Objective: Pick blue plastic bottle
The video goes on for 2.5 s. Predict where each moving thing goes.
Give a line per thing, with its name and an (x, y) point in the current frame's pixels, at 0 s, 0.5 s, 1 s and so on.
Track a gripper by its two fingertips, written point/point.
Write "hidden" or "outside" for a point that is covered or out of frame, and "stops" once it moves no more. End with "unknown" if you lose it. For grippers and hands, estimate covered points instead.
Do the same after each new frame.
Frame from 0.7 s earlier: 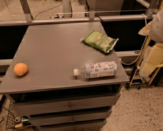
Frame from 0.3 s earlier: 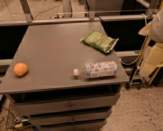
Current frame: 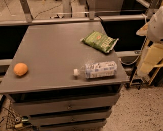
clear plastic bottle with blue label: (97, 70) (97, 70) (97, 70) (97, 68) (97, 68) (104, 57)
robot gripper: (141, 75)/(138, 34) (120, 77)/(113, 43) (105, 79)/(96, 49) (99, 75)/(95, 57) (98, 74)/(95, 60) (104, 64)/(101, 50)

